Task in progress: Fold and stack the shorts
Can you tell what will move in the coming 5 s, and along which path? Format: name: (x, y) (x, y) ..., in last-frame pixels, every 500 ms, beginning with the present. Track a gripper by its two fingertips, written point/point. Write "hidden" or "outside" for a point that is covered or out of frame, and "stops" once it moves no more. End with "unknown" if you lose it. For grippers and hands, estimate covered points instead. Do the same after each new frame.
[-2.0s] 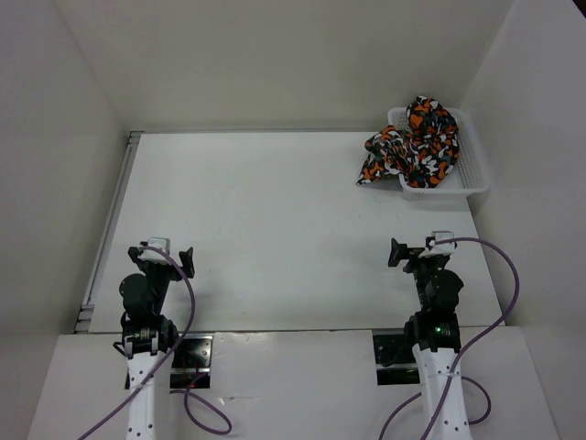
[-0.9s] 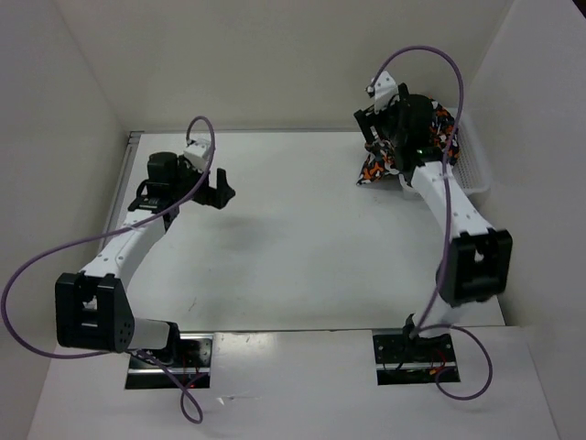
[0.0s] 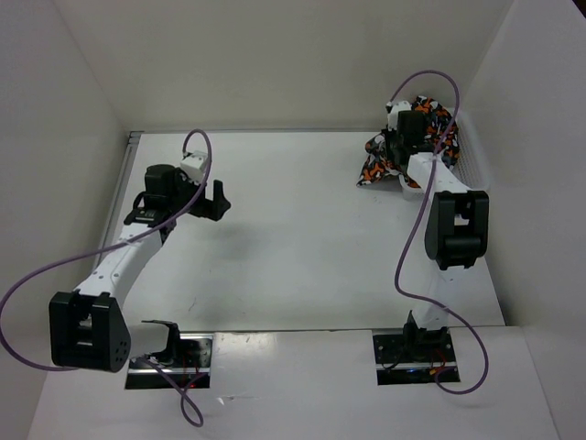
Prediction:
orange camouflage shorts: (414, 149) (404, 156) (343, 144) (279, 235) (279, 235) (279, 235) (274, 239) (255, 187) (249, 160) (266, 187) (266, 187)
robot's left gripper: (205, 195)/(230, 204) (199, 190)/(225, 201) (161, 175)/(193, 182) (181, 196)/(208, 203) (181, 230)/(208, 233) (193, 247)/(195, 247) (190, 239)/(190, 239) (144, 136)/(144, 136) (167, 225)/(192, 231) (174, 255)/(197, 257) (179, 260)/(202, 262)
robot's right gripper: (394, 149)/(394, 149) (414, 86)/(414, 86) (283, 61)/(299, 50) (290, 125)/(317, 114) (288, 161)/(311, 153) (281, 177)/(301, 167) (278, 186)/(278, 186) (283, 93)/(283, 93) (317, 232)/(333, 206) (328, 225)/(341, 205) (338, 201)/(358, 192)

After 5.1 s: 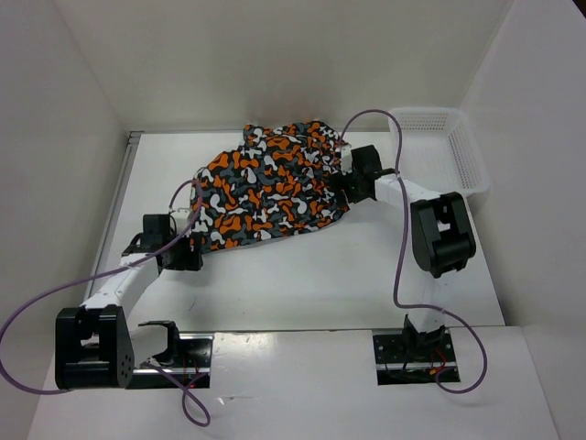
orange camouflage shorts: (266, 187) (268, 186) (269, 187) (260, 157) (276, 169) (325, 207) (317, 202) (298, 179) (287, 166) (288, 164) (296, 150)
robot's left gripper: (179, 261)/(202, 263) (181, 254)/(204, 256) (199, 253)/(199, 253) (175, 168)/(175, 168) (137, 146)/(137, 146) (151, 181)/(182, 192) (182, 204)/(208, 211) (190, 207)/(216, 212) (249, 218)/(271, 232) (273, 215)/(290, 227) (270, 218)/(270, 218)
robot's right gripper: (337, 203)/(357, 194) (335, 207)/(348, 202) (339, 207)/(340, 207) (329, 132)/(330, 131) (353, 133)/(354, 132) (359, 130)/(360, 129) (329, 124)/(330, 123) (295, 95)/(296, 95) (302, 113)/(303, 113) (305, 114)/(306, 114) (317, 111)/(318, 111)

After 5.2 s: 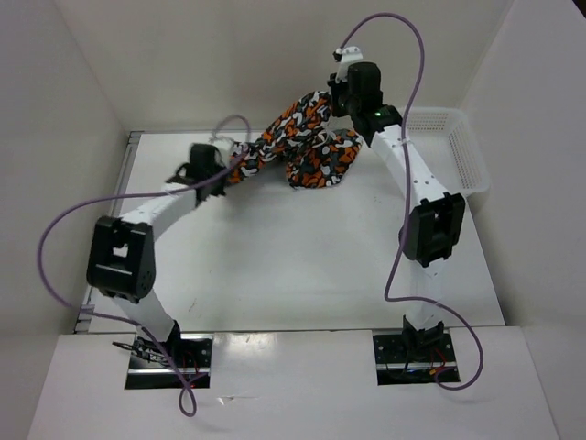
orange camouflage shorts: (299, 145) (240, 116) (220, 141) (236, 203) (266, 202) (287, 202) (292, 213) (289, 218) (287, 218) (287, 218) (266, 200)
robot's left gripper: (222, 185)/(222, 185) (80, 79)/(80, 79) outside (135, 94)/(135, 94) (184, 117)/(184, 117) (222, 169)/(222, 169) (231, 254)/(242, 261) (200, 208)/(218, 211) (196, 201)/(215, 204) (218, 208)/(218, 208) (196, 152)/(196, 152)
robot's right gripper: (330, 99)/(331, 99) (329, 51)/(330, 50) (342, 84)/(343, 82) (309, 125)/(310, 124) (322, 139)/(323, 139) (351, 145)/(353, 144) (358, 187)/(373, 177) (369, 193)/(393, 184) (359, 206)/(382, 201) (360, 203)/(363, 202) (349, 194)/(350, 193)

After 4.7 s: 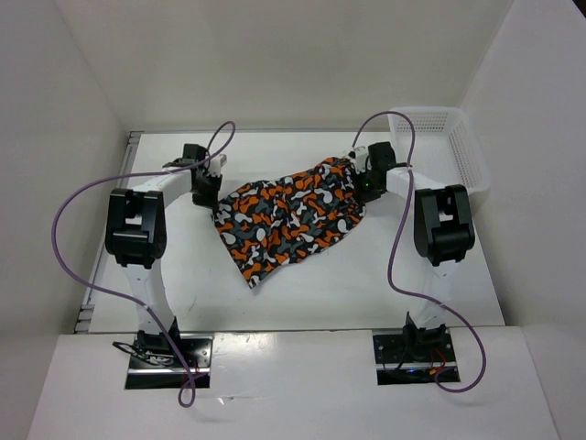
orange camouflage shorts: (287, 217) (250, 188) (247, 199) (244, 195) (244, 193) (249, 194) (259, 208) (257, 210) (252, 212) (249, 213) (247, 213)
robot's left gripper: (218, 208)/(218, 208) (190, 135)/(204, 136) (195, 172)/(224, 179) (217, 234)/(241, 249) (230, 222)/(242, 228) (209, 180)/(209, 180) (226, 219)/(226, 219) (222, 221)/(222, 221) (218, 228)/(218, 228) (214, 230)/(214, 230) (214, 229)/(214, 229)
robot's right gripper: (357, 201)/(359, 201) (332, 195)/(334, 195) (321, 196)/(323, 195) (316, 191)/(317, 191) (315, 189)/(316, 189) (310, 185)/(311, 184) (321, 206)/(322, 205) (332, 246)/(341, 231) (308, 254)/(312, 227) (308, 260)/(308, 232) (303, 246)/(303, 246)

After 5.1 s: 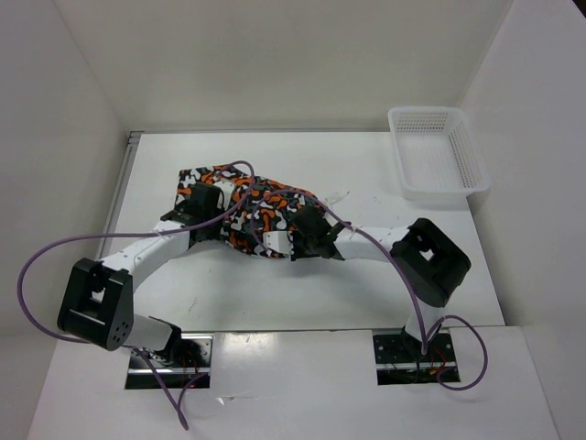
orange camouflage shorts: (247, 213) (235, 201) (248, 192) (251, 203) (249, 205) (252, 211) (255, 217) (257, 218) (258, 200) (255, 179) (263, 198)
robot's left gripper: (212, 228)/(212, 228) (192, 202)/(193, 202) (203, 210)/(212, 212) (202, 240)/(218, 245) (190, 227)/(212, 232) (186, 219)/(213, 223) (199, 220)/(224, 225) (208, 206)/(231, 212) (224, 205)/(224, 205) (192, 158)/(192, 158) (179, 222)/(203, 226)
robot's right gripper: (302, 246)/(302, 246) (266, 199)/(266, 199) (252, 161)/(252, 161) (251, 168)/(251, 168) (252, 173)/(252, 173) (259, 183)/(259, 183) (273, 197)/(273, 197) (278, 205)/(278, 205) (291, 180)/(291, 180) (311, 155)/(311, 155) (332, 230)/(332, 213)

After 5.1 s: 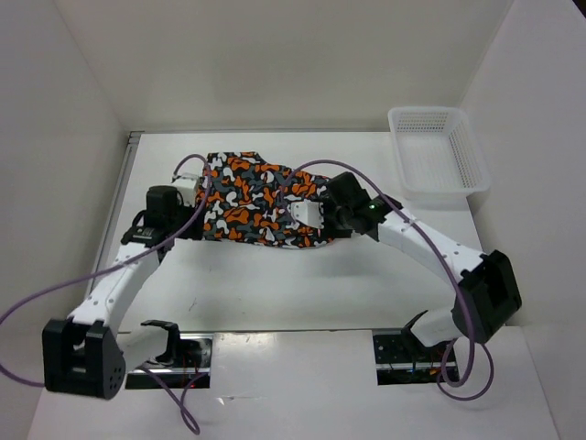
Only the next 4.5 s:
robot's left gripper: (181, 222)/(203, 226) (184, 242)/(201, 245) (196, 211)/(212, 214) (184, 232)/(199, 231) (189, 238)/(203, 237) (195, 237)/(198, 237) (196, 240)/(196, 240) (193, 241)/(199, 241) (197, 241)/(197, 241) (187, 208)/(187, 208)
robot's right gripper: (332, 229)/(331, 212) (330, 228)/(331, 219) (331, 204)/(341, 196) (343, 209)/(356, 206) (345, 211)/(359, 208) (345, 211)/(360, 209) (339, 222)/(356, 222) (344, 223)/(360, 224) (349, 226)/(349, 226) (343, 201)/(343, 201)

